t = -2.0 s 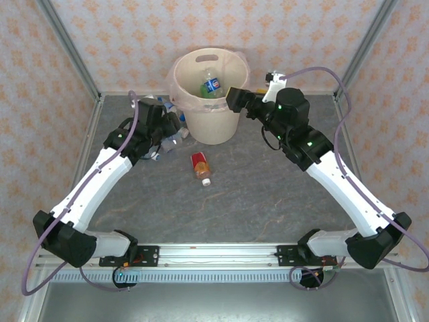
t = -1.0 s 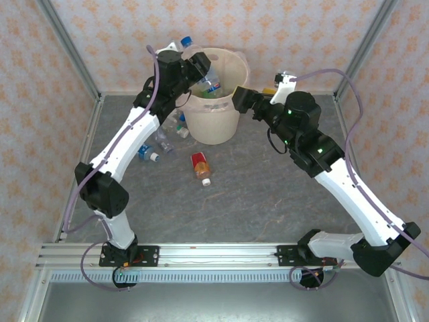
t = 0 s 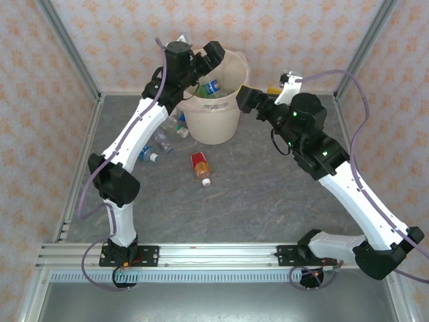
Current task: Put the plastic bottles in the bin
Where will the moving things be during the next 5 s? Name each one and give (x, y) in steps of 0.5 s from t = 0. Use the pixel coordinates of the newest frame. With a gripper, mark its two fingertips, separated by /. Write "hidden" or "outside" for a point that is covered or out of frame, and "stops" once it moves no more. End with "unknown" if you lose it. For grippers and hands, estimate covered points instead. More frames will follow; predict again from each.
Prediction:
blue-label bottle with white cap: (140, 150) (140, 150) (140, 150) (140, 150) (140, 150) (140, 150) (139, 148) (137, 145) (130, 117) (152, 74) (189, 53)
robot's left gripper: (200, 63)/(218, 48) (170, 73)/(189, 57) (136, 115)/(149, 99) (140, 157)/(151, 143) (146, 158)/(154, 145) (149, 161)/(157, 149) (151, 161)/(158, 152) (152, 159)/(156, 154) (141, 136)/(145, 132) (149, 93)/(155, 90) (188, 74)/(195, 73)
robot's right gripper: (242, 86)/(268, 89) (236, 89)/(261, 90) (220, 94)/(244, 94) (218, 93)/(242, 93) (218, 92)/(242, 92) (218, 92)/(243, 92) (219, 94)/(243, 94) (219, 93)/(243, 93) (219, 93)/(243, 93) (219, 92)/(243, 92) (224, 89)/(248, 90)

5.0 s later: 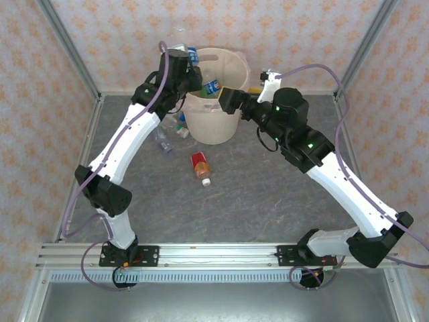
blue-label bottle with white cap: (188, 52) (213, 59) hidden (223, 84) stops
red-label tea bottle: (201, 168) (201, 168) (201, 168) (201, 168) (201, 168) (201, 168) (201, 168) (201, 168) (201, 168) (200, 167) (200, 156)
robot's left gripper: (188, 74)/(194, 73) (210, 79)/(216, 79) (209, 82)/(226, 81) (192, 77)/(217, 71) (147, 94)/(169, 81) (134, 119)/(156, 106) (136, 132)/(158, 119) (136, 135)/(158, 122) stops
robot's right gripper: (223, 89)/(248, 90) (230, 87)/(255, 88) (230, 89)/(255, 91) (230, 92)/(255, 94) (220, 103)/(245, 104) (197, 144)/(222, 142) (201, 166)/(222, 166) (202, 180)/(217, 179) (202, 183)/(214, 182) (203, 182)/(209, 181) (202, 172)/(208, 171)

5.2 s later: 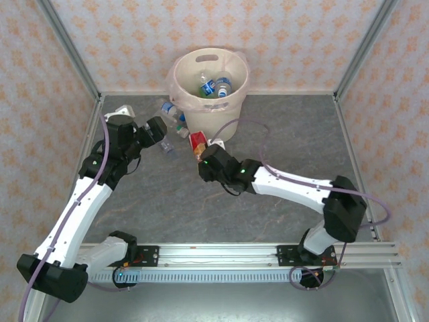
red-label tea bottle: (200, 150) (204, 115) (208, 76) (207, 57) (207, 66) (199, 96) stops
robot's left gripper: (137, 134)/(159, 122) (141, 128)/(162, 116) (140, 127)/(162, 116) (138, 127)/(160, 115) (137, 127)/(159, 115) (138, 127)/(159, 116) (145, 135)/(165, 124) (150, 144)/(167, 132) (156, 150)/(171, 140) (156, 148)/(170, 139) (159, 146)/(168, 140)
robot's right gripper: (203, 166)/(209, 165) (205, 133)/(212, 132) (210, 94)/(218, 94) (207, 76)/(213, 76) (204, 78)/(220, 78) (201, 76)/(227, 76) (209, 73)/(236, 74) (223, 88)/(250, 90) (231, 95)/(258, 98) (231, 97)/(258, 100) (229, 98)/(256, 101)

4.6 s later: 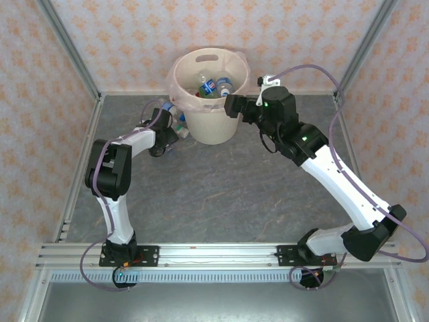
bluish clear bottle with white cap: (161, 138) (161, 138) (153, 120) (145, 101) (169, 72) (197, 61) (205, 68) (207, 80) (209, 87) stops
robot's left gripper: (156, 148)/(170, 138) (159, 146)/(168, 140) (153, 136)/(162, 129) (144, 117)/(154, 109) (168, 83)/(179, 76) (195, 71)/(207, 65) (207, 79)/(219, 74) (201, 74)/(222, 65) (161, 73)/(184, 59) (134, 110)/(150, 94) (142, 124)/(156, 110)
robot's right gripper: (231, 97)/(258, 100) (228, 99)/(255, 101) (226, 99)/(252, 101) (225, 98)/(251, 100) (229, 95)/(256, 97) (234, 93)/(261, 96) (236, 93)/(263, 96) (235, 94)/(263, 97) (231, 95)/(257, 98) (219, 100)/(246, 101) (216, 98)/(242, 99)

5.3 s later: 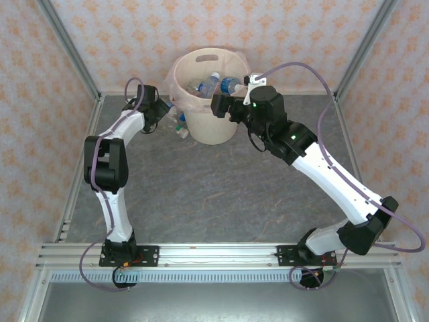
clear bottle with green neck band: (171, 124) (168, 131) (165, 137) (162, 144) (162, 144) (162, 144) (163, 144) (158, 140) (151, 126) (151, 101) (175, 73)
robot's left gripper: (149, 123)/(162, 109) (154, 124)/(166, 112) (152, 131)/(164, 120) (143, 143)/(156, 133) (140, 138)/(156, 126) (143, 140)/(157, 128) (148, 143)/(162, 132) (149, 144)/(159, 137) (139, 125)/(149, 116) (136, 90)/(146, 80) (167, 62)/(178, 53)
robot's right gripper: (217, 97)/(244, 98) (218, 97)/(246, 98) (218, 97)/(246, 98) (218, 97)/(245, 98) (216, 101)/(243, 102) (222, 105)/(248, 106) (222, 107)/(249, 108) (222, 107)/(249, 108) (224, 106)/(250, 107) (229, 98)/(257, 100) (234, 97)/(261, 99)

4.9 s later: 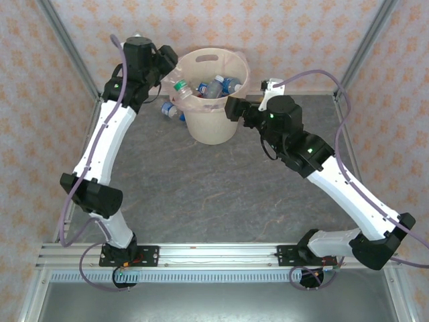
clear bottle with green neck band: (172, 73) (189, 74) (197, 72) (197, 66) (196, 63) hidden hidden hidden (209, 72) stops
robot's left gripper: (158, 64)/(169, 54) (183, 63)/(194, 54) (185, 62)/(196, 54) (185, 61)/(197, 57) (184, 45)/(198, 43) (187, 48)/(202, 49) (187, 40)/(202, 43) (193, 46)/(209, 50) (189, 43)/(215, 50) (169, 24)/(200, 26) (160, 39)/(189, 39)
robot's right gripper: (232, 98)/(259, 100) (235, 98)/(263, 100) (240, 98)/(267, 100) (240, 98)/(268, 101) (239, 94)/(267, 97) (240, 91)/(269, 95) (242, 87)/(270, 92) (240, 85)/(269, 90) (238, 85)/(266, 90) (237, 76)/(267, 81) (227, 75)/(256, 81)

